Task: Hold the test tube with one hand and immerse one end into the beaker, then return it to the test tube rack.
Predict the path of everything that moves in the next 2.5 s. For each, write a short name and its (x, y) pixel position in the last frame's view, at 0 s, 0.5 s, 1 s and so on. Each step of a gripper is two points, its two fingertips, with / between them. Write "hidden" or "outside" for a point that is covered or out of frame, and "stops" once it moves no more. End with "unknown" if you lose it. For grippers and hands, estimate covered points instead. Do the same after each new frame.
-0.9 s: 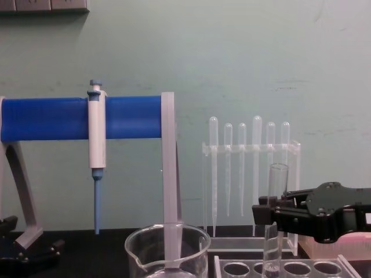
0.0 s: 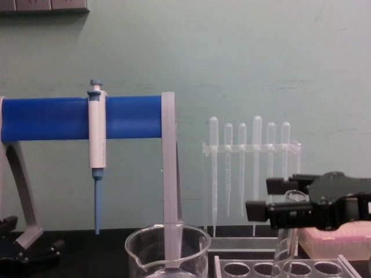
robot's right gripper: (252, 210)/(271, 185) (267, 134)/(296, 117) (327, 161)/(370, 150) (334, 186)/outside stops

